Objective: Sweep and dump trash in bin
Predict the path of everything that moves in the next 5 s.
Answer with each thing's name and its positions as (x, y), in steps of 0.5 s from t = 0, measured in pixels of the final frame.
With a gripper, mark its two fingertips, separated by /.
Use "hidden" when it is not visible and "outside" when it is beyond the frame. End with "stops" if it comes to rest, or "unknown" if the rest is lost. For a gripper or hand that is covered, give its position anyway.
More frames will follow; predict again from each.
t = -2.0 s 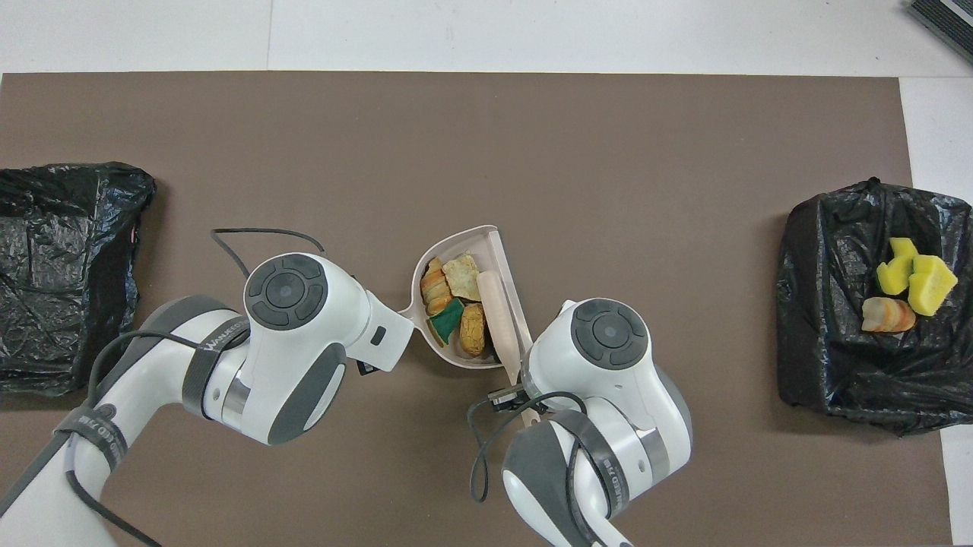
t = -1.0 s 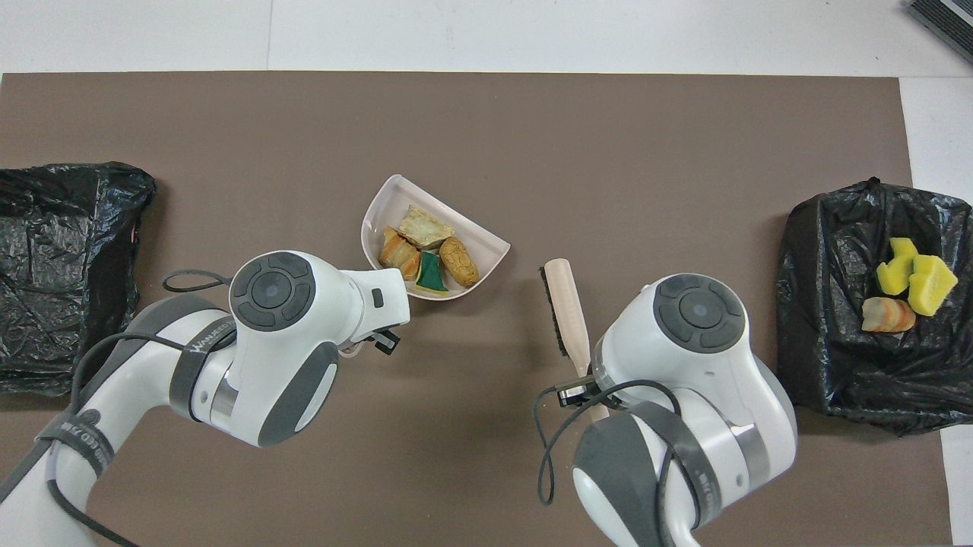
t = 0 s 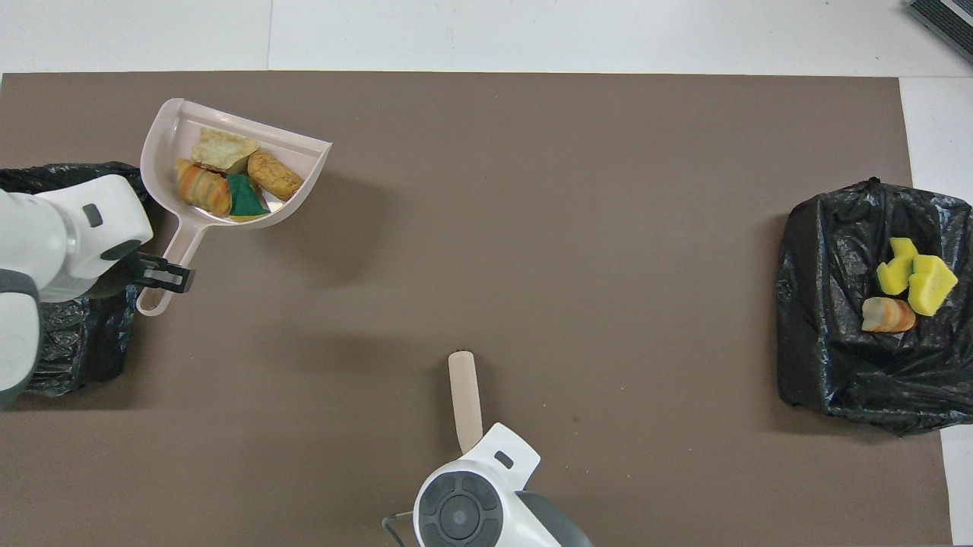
beige dustpan: (225, 181) (83, 201) (12, 242) (7, 305) (5, 337) hidden hidden hidden hidden hidden (27, 231)
striped croissant: (202, 187) (81, 196) hidden hidden hidden (11, 303) stops
pale bread chunk: (222, 149) (97, 158) hidden hidden (11, 276) (10, 271) (6, 275) (6, 275) (6, 275) (6, 275) hidden
golden fried nugget: (274, 175) (121, 186) (9, 246) (13, 302) (48, 300) (57, 293) (58, 290) (58, 290) (58, 290) (58, 290) hidden
green and yellow sponge: (245, 196) (120, 202) hidden hidden hidden hidden hidden hidden hidden (2, 278) hidden
robot's left gripper: (183, 277)/(160, 271) outside outside outside outside outside outside outside outside outside outside
robot's right gripper: (487, 494)/(470, 496) (473, 500)/(455, 501) (496, 482)/(433, 484) (565, 410)/(494, 416) (686, 313)/(611, 332) (816, 259)/(738, 277) (906, 244)/(822, 245) (929, 246)/(844, 244) (924, 253)/(836, 254) (902, 279)/(819, 277) (900, 289)/(817, 286)

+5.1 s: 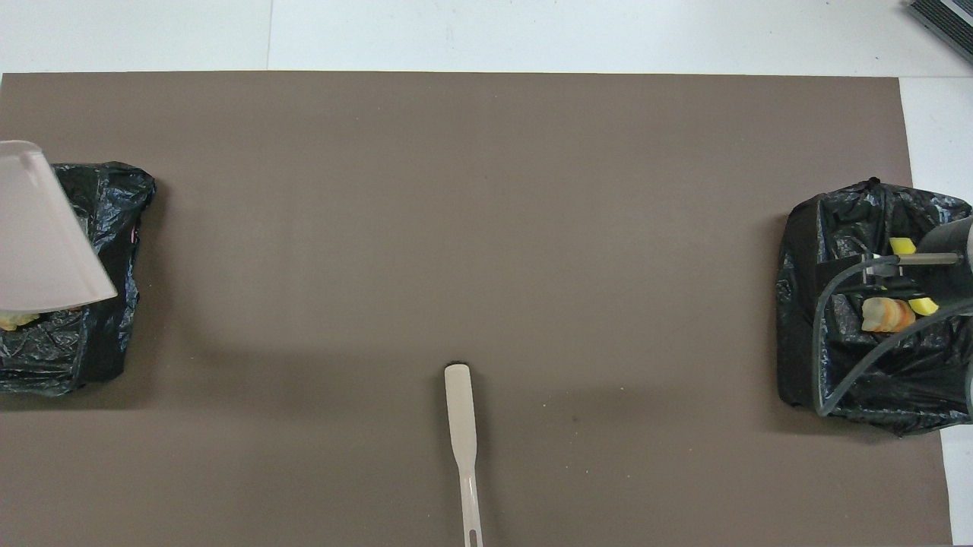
beige dustpan: (27, 231) (101, 186) (284, 186) (430, 198) (481, 225) (480, 239) (483, 249) stops
robot's left gripper: outside outside (225, 257)/(208, 238) (410, 287)/(389, 277) (492, 293)/(471, 294) (493, 308)/(473, 310) (501, 314)/(469, 317) (460, 265)/(403, 279) (327, 271)/(260, 276) (198, 274)/(127, 278) (132, 275)/(48, 281)
robot's right gripper: (900, 289)/(817, 286) (901, 289)/(818, 285) (927, 287)/(841, 282) (940, 283)/(854, 276) (937, 283)/(852, 276) (934, 282)/(848, 277) (932, 282)/(848, 276) (929, 268)/(844, 263) stops

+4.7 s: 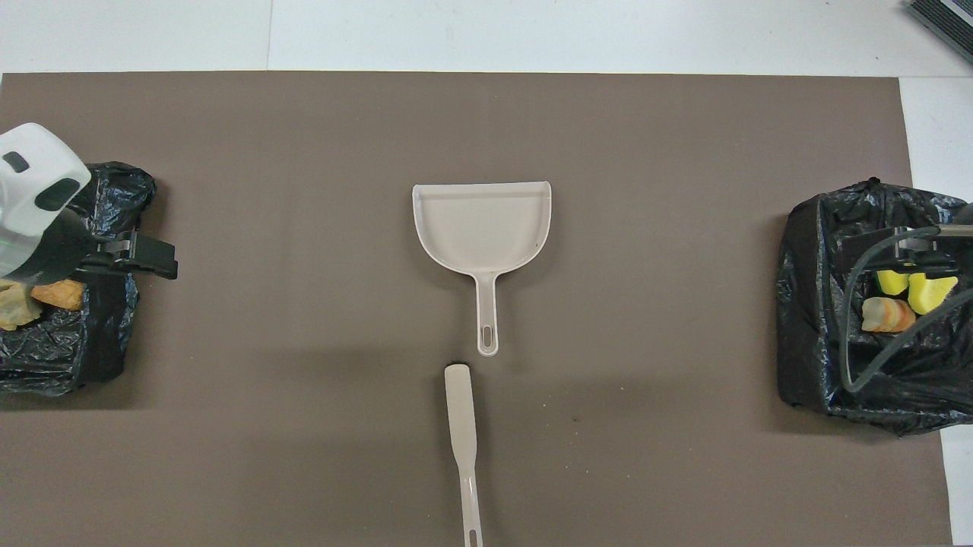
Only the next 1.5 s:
robot's left gripper: (171, 269)/(96, 274) (110, 294)/(20, 300) (90, 311)/outside (73, 296)/outside

